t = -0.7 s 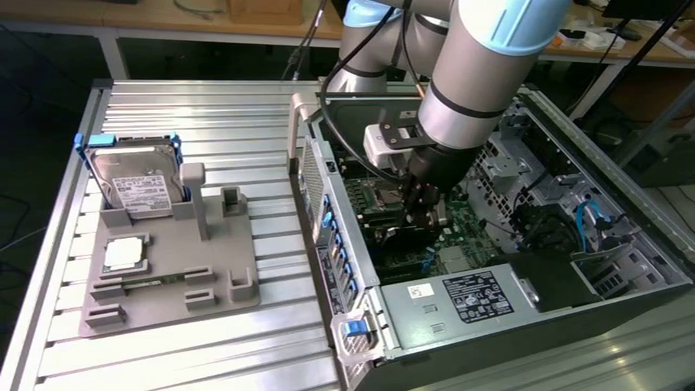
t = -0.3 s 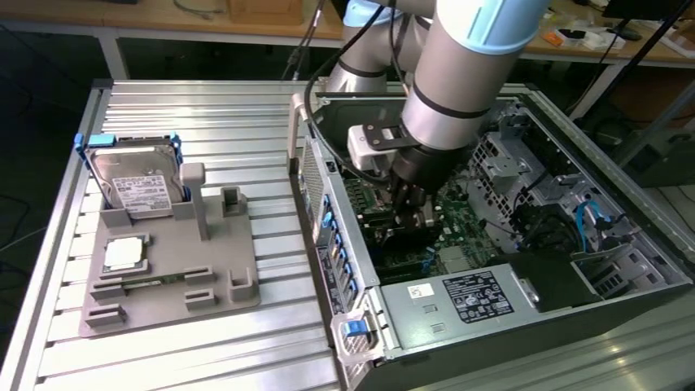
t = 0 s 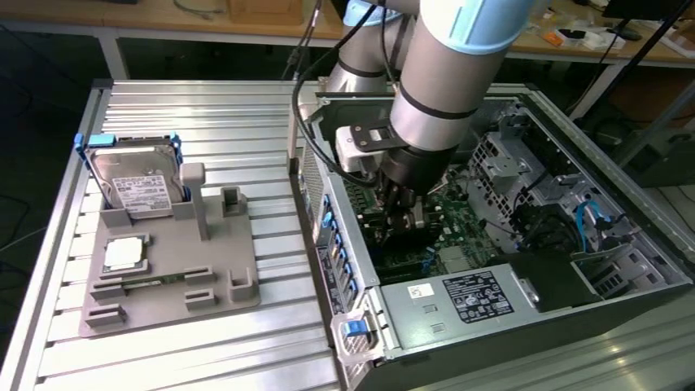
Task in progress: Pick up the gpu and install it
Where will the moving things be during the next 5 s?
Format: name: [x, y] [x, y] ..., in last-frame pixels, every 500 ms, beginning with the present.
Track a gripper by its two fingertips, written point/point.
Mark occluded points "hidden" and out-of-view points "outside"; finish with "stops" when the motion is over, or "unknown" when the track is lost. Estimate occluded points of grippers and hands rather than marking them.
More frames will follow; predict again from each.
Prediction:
gripper: [389, 224]/[389, 225] [382, 225]/[382, 226] [378, 227]/[378, 227] [377, 229]/[377, 229] [375, 230]/[375, 231] [375, 230]/[375, 230] [376, 229]/[376, 229] [377, 226]/[377, 226] [377, 225]/[377, 225] [374, 225]/[374, 225] [369, 225]/[369, 225]

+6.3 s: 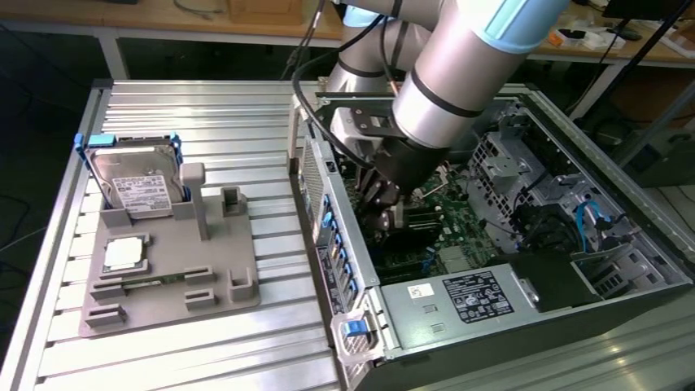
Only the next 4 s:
gripper: [357, 225]/[357, 226] [358, 225]/[358, 225] [359, 223]/[359, 224] [361, 218]/[361, 219] [352, 218]/[352, 218] [353, 216]/[353, 216] [353, 215]/[353, 215] [347, 214]/[347, 214] [346, 216]/[347, 216]

